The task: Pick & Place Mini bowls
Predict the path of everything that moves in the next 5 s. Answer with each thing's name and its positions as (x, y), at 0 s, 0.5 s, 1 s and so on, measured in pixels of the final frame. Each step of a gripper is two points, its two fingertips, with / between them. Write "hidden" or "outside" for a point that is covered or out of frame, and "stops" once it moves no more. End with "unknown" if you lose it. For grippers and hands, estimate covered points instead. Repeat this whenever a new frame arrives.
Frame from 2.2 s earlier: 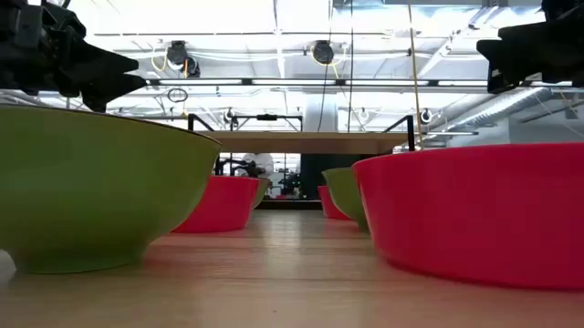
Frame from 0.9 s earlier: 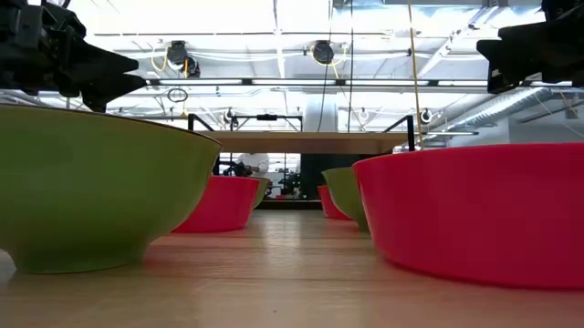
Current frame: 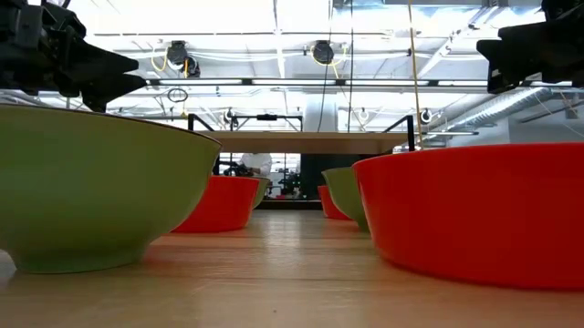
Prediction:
robot's right gripper: (501, 33)/(482, 44) (501, 33)/(482, 44) (501, 33)/(482, 44) (501, 33)/(482, 44) (501, 29)/(483, 41) outside (430, 27)/(430, 38) (371, 134)/(383, 141) (365, 167)/(376, 173) (368, 175)/(368, 178) (379, 194)/(379, 192)

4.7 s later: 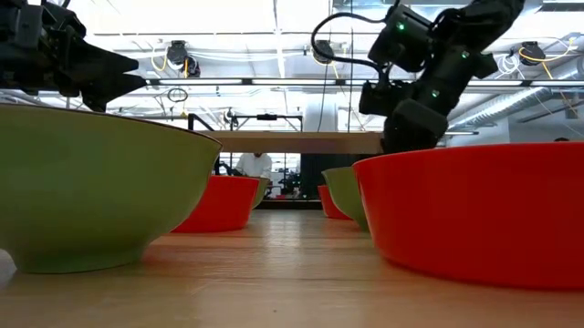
red mini bowl: (354, 202) (358, 201) (365, 201) hidden hidden (356, 97) (336, 36) (342, 79) (351, 108) (360, 124) (361, 128)
robot's right gripper: (374, 187)/(374, 188) (384, 198)/(382, 196) (385, 199)/(384, 199) (384, 198)/(384, 198) (368, 159)/(368, 159) (354, 61)/(354, 61) (332, 12)/(332, 12) (334, 74)/(334, 74) (341, 100)/(341, 100) (351, 123)/(351, 123) (353, 126)/(353, 126)

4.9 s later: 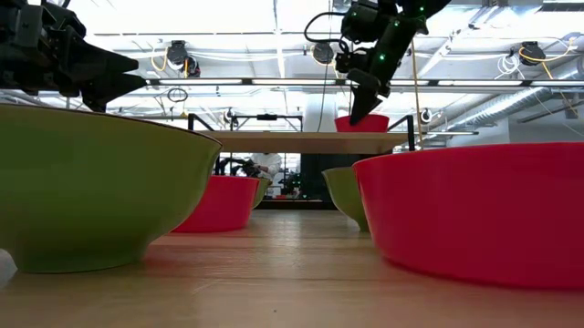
robot's right gripper: (352, 126)/(352, 126) (349, 125)/(350, 125) (351, 109)/(354, 109) (334, 55)/(337, 62) outside/(325, 11) (367, 66)/(362, 80) (416, 132)/(416, 145) (420, 175)/(420, 184) (419, 178)/(421, 187) (410, 179)/(415, 188) (415, 189)/(419, 196)

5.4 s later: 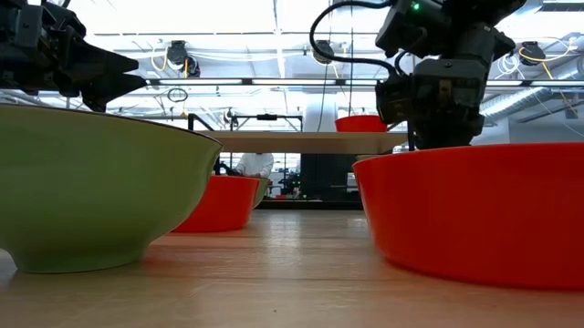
green bowl with patterned interior: (412, 188) (411, 107) (461, 0) (346, 34) (259, 61) (272, 50) (263, 35) (264, 41) (264, 47) (256, 46) (252, 57)
robot's left gripper: (149, 80)/(139, 65) (149, 80)/(139, 65) (149, 80)/(139, 65) (149, 80)/(139, 65) (145, 42)/(136, 24) (139, 26)/(131, 4) (152, 46)/(159, 37) (229, 49)/(240, 52) (241, 44)/(255, 51) (240, 44)/(243, 46) (220, 31)/(222, 32)
robot's right gripper: (423, 192)/(423, 192) (396, 116)/(396, 116) outside outside (274, 54)/(274, 54) (297, 32)/(297, 32) (291, 21)/(291, 21) (289, 32)/(289, 32) (285, 37)/(286, 37) (283, 39)/(284, 39) (268, 79)/(277, 75)

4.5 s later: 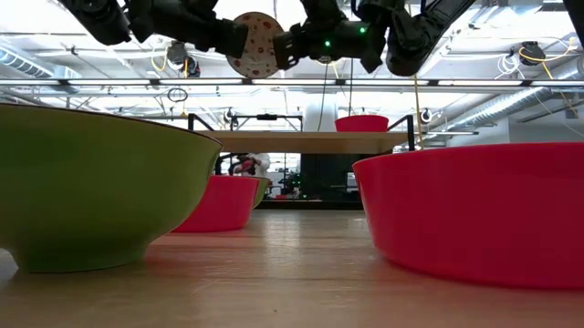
green bowl with patterned interior: (256, 46) (252, 57) (248, 68) (245, 84) (241, 100) (242, 112) (244, 118) stops
robot's left gripper: (240, 44)/(243, 46) (220, 31)/(222, 32) (224, 30)/(225, 30) (239, 97)/(240, 97) (233, 110)/(233, 109) (234, 128)/(235, 127) (231, 131)/(234, 129) (230, 132)/(236, 128) (223, 134)/(232, 128) (220, 96)/(228, 90) (223, 51)/(218, 33)
robot's right gripper: (283, 39)/(284, 39) (268, 79)/(277, 75) (302, 78)/(308, 75) (340, 67)/(346, 66) (349, 69)/(354, 69) (350, 73)/(355, 72) stops

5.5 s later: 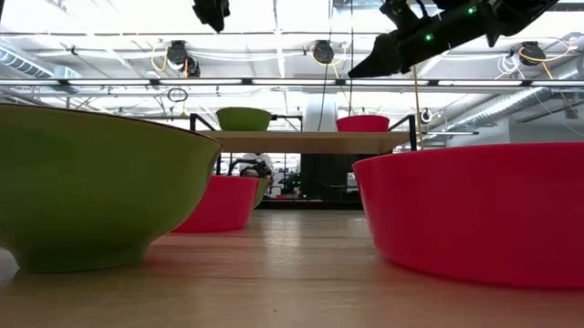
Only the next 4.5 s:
red mini bowl: (520, 215) (520, 215) (520, 215) (520, 215) (520, 214) (519, 213) (540, 215) (550, 214) (544, 126) (538, 60)
robot's left gripper: (221, 29)/(211, 6) outside (214, 20)/outside (218, 37)/(203, 16) stops
robot's right gripper: (350, 74)/(355, 73) (347, 42)/(349, 46) (391, 58)/(382, 68) (423, 140)/(411, 146) (460, 201)/(445, 197) (477, 207)/(464, 205) (470, 206)/(468, 205) (469, 203)/(469, 203) (449, 135)/(449, 136) (425, 77)/(425, 78)

